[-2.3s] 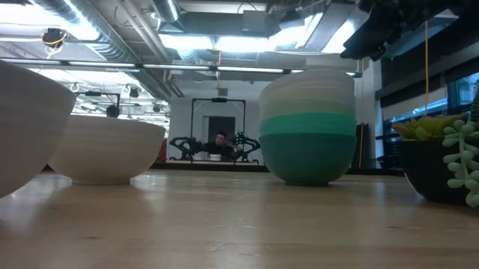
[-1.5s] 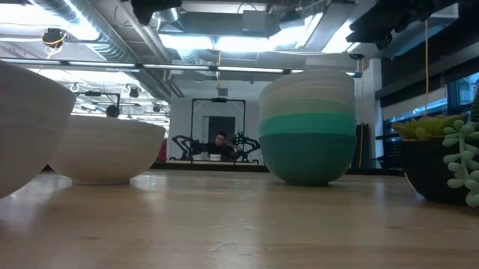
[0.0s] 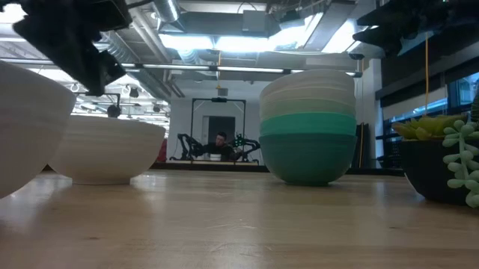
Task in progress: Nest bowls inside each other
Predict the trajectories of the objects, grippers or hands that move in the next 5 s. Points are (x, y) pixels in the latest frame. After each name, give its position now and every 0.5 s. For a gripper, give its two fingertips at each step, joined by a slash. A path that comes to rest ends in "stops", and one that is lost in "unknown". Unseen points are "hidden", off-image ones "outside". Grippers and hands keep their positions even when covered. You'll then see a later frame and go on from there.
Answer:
white bowl: (104, 149) (104, 149) (104, 149) (103, 149) (101, 149) (105, 142) (139, 106) (172, 70) (216, 46) (272, 47) (300, 65)
robot's left gripper: (100, 96)/(80, 81) (77, 99)/(48, 86) (59, 129)/(32, 121) (59, 129)/(36, 119) (49, 133)/(29, 127) (49, 132)/(41, 129) (56, 130)/(55, 130) (127, 84)/(127, 83) (207, 17)/(207, 17) (272, 7)/(272, 7) (300, 45)/(300, 45)
robot's right gripper: (357, 24)/(352, 37) (356, 23)/(352, 37) (356, 22)/(352, 36) (356, 20)/(352, 34) (356, 20)/(352, 34) (356, 20)/(352, 35) (356, 21)/(352, 35) (356, 20)/(352, 35) (356, 23)/(352, 37) (360, 38)/(356, 51) (362, 37)/(357, 50)

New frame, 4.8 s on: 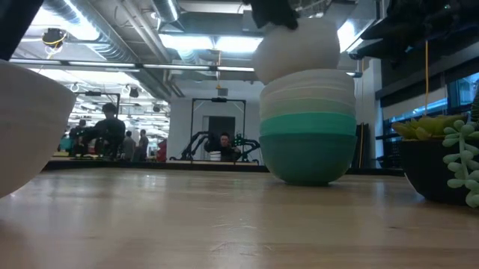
white bowl: (296, 54) (304, 78) (305, 84) (306, 90) (307, 94) stops
white bowl: (15, 130) (15, 130) (15, 130) (15, 130) (15, 130) (15, 130) (15, 130) (15, 130) (15, 130) (15, 130) (27, 122)
robot's left gripper: (292, 25)/(292, 25) (303, 53)/(303, 52) (304, 52)/(304, 45) outside (150, 8)/outside (14, 64)/outside (7, 88)/outside (31, 110)/outside (26, 135)/outside (25, 145)/outside (21, 144)/(4, 141)
robot's right gripper: (360, 38)/(357, 52) (363, 36)/(358, 49) (363, 36)/(358, 49) (363, 35)/(358, 49) (365, 33)/(359, 47) (364, 32)/(359, 48) (363, 28)/(358, 45) stops

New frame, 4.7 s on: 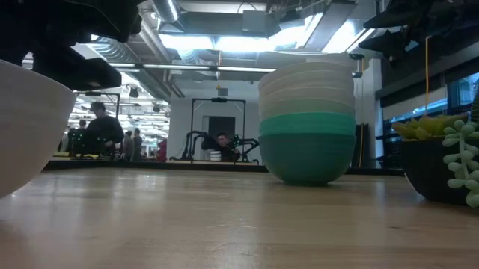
white bowl: (15, 130) (37, 116) (123, 61) (229, 12) (279, 21) (293, 47) (301, 71) (304, 86) (305, 92) stops
robot's left gripper: (30, 145)/outside (17, 142)/(15, 141) (134, 95)/(134, 95) (233, 9)/(233, 8) (270, 42)/(270, 42) (281, 69)/(281, 69) (285, 86)/(285, 86) (282, 92)/(283, 90) (281, 95)/(288, 87) (279, 14)/(283, 4) outside
robot's right gripper: (364, 28)/(358, 44) (364, 28)/(358, 44) (364, 28)/(359, 45) (367, 26)/(361, 43) (369, 25)/(362, 42) (373, 28)/(365, 46) (375, 28)/(366, 46) (376, 28)/(367, 46) (376, 28)/(367, 46) (380, 12)/(370, 29) (380, 3)/(375, 14)

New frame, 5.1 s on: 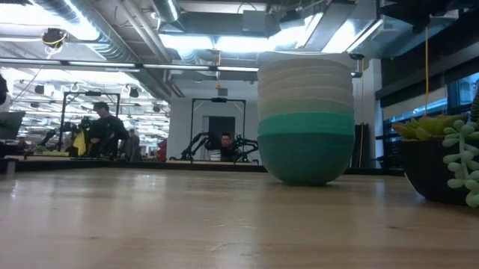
robot's left gripper: outside outside (143, 45)/(143, 40) (137, 60)/(139, 57) stops
robot's right gripper: (384, 0)/(378, 12) (384, 13)/(381, 22) (365, 41)/(362, 49) (364, 42)/(361, 50) (362, 50)/(361, 55) stops

